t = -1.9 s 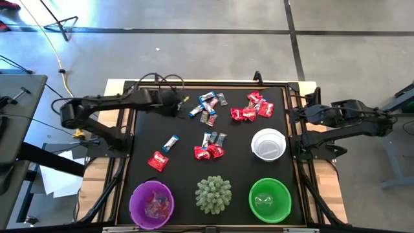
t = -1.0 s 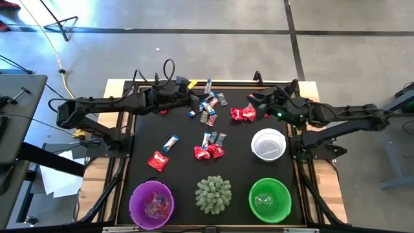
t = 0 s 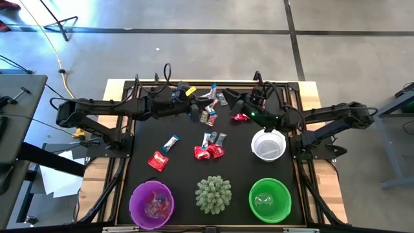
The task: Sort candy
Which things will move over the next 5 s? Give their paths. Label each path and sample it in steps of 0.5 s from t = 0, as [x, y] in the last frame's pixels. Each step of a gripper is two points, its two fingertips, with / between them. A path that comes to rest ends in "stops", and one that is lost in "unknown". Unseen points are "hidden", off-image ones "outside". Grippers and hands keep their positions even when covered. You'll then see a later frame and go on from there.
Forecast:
blue and white snack bar: [213, 92] [221, 96] [223, 96] [224, 96] [223, 97] [225, 99] [245, 116] hidden hidden hidden hidden
robot's left gripper: [213, 101]/[213, 101] [224, 105]/[224, 105] [226, 102]/[226, 102] [225, 104]/[225, 104] [225, 105]/[225, 105] [224, 108]/[225, 111] [206, 113]/[207, 117] [201, 114]/[202, 117] [201, 112]/[202, 116] [182, 123]/[184, 126] [166, 137]/[168, 140]
robot's right gripper: [223, 91]/[226, 89] [221, 93]/[224, 90] [220, 94]/[223, 92] [220, 94]/[222, 92] [221, 94]/[221, 93] [222, 94]/[222, 94] [242, 110]/[243, 109] [263, 136]/[264, 135] [265, 141]/[270, 139] [261, 143]/[266, 141] [251, 141]/[254, 139]

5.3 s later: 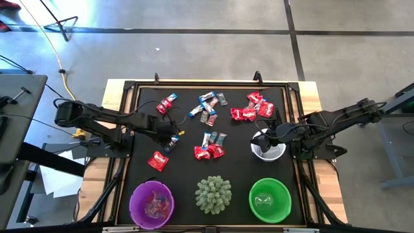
blue and white snack bar: [170, 143] [170, 143] [177, 139] [188, 129] [199, 115] [211, 102] [215, 100] [217, 100] [223, 100] [253, 118] [270, 132]
robot's left gripper: [167, 141]/[169, 143] [170, 143]/[172, 146] [175, 142]/[176, 142] [193, 126]/[193, 127] [209, 106]/[209, 106] [212, 102]/[212, 102] [216, 104]/[216, 104] [217, 104]/[217, 104] [214, 105]/[215, 108] [204, 111]/[205, 115] [203, 111]/[204, 114]
robot's right gripper: [251, 141]/[254, 139] [250, 141]/[253, 139] [250, 140]/[253, 138] [247, 128]/[251, 126] [233, 113]/[236, 110] [218, 102]/[220, 99] [216, 98]/[218, 96] [217, 98]/[217, 97] [222, 96]/[222, 96] [253, 112]/[253, 112] [269, 130]/[271, 129]

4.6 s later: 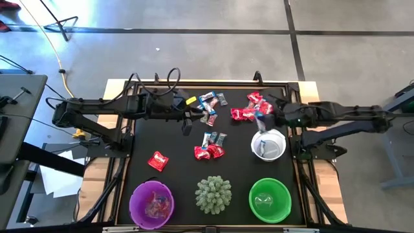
blue and white snack bar: [260, 122] [272, 135] [265, 149] stops
robot's left gripper: [203, 112]/[204, 116] [203, 111]/[204, 114] [192, 116]/[194, 119] [175, 106]/[178, 108] [169, 107]/[171, 109] [166, 99]/[168, 101] [172, 88]/[174, 90] [156, 98]/[158, 100] [159, 102]/[161, 104] [177, 76]/[179, 78] [174, 80]/[176, 82]
robot's right gripper: [260, 118]/[260, 118] [269, 131]/[271, 130] [267, 134]/[272, 132] [263, 120]/[267, 117] [261, 108]/[266, 105] [259, 88]/[263, 87] [261, 83]/[265, 83] [261, 86]/[265, 85] [263, 84]/[267, 82] [266, 80]/[271, 79] [265, 81]/[269, 80]

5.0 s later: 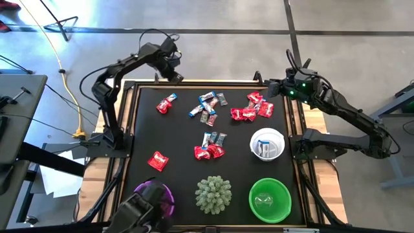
purple plastic bucket: [151, 205] [151, 205] [151, 205] [151, 205] [150, 204] [149, 203] [147, 201] [143, 195] [140, 189] [138, 188] [137, 186]
robot's left gripper: [174, 80]/[176, 82] [171, 86]/[172, 87] [172, 83]/[174, 85] [186, 88]/[188, 90] [190, 98]/[191, 100] [186, 95]/[188, 98] [190, 106]/[191, 108] [176, 105]/[177, 108] [171, 95]/[173, 97] stops
robot's right gripper: [265, 81]/[269, 80] [265, 81]/[269, 80] [264, 81]/[269, 80] [265, 86]/[269, 84] [266, 89]/[271, 88] stops

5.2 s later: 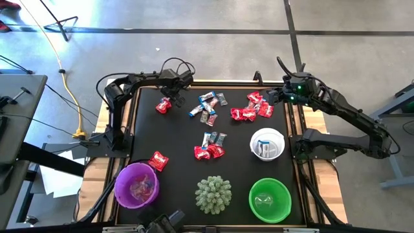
blue and white snack bar: [168, 99] [168, 98] [169, 97] [174, 94] [198, 83] [222, 72] [231, 76] [237, 77] stops
robot's left gripper: [167, 95]/[170, 98] [168, 97]/[172, 100] [168, 100]/[169, 101] [175, 96]/[175, 96] [199, 87]/[199, 87] [222, 75]/[222, 75] [233, 81]/[233, 81] [237, 81]/[237, 81] stops
robot's right gripper: [267, 91]/[272, 89] [267, 91]/[272, 89] [267, 91]/[272, 89] [267, 91]/[272, 89] [265, 91]/[269, 90] [243, 86]/[246, 84] [233, 86]/[236, 83] stops

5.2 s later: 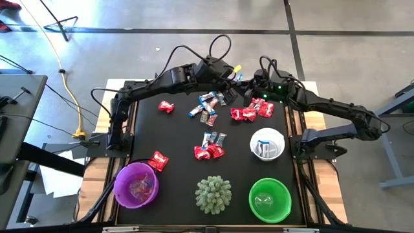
blue and white snack bar: [238, 79] [239, 80] [241, 80] [259, 100] [272, 127] [270, 141] [266, 150] stops
robot's left gripper: [236, 84]/[236, 84] [237, 84]/[237, 84] [234, 86]/[234, 86] [207, 79]/[207, 79] [193, 86]/[193, 86] [186, 87]/[186, 87] [182, 91]/[183, 92] [162, 109]/[162, 110] [165, 107]/[167, 109] [163, 109]/[164, 114] [167, 103]/[168, 108]
robot's right gripper: [232, 86]/[235, 82] [234, 84]/[234, 84] [234, 87]/[234, 87] [255, 105]/[255, 105] [272, 137]/[272, 137] [269, 151]/[271, 151] [266, 145]/[269, 144] [265, 122]/[268, 121] [266, 115]/[269, 113] [257, 111]/[260, 109] [251, 111]/[254, 109]

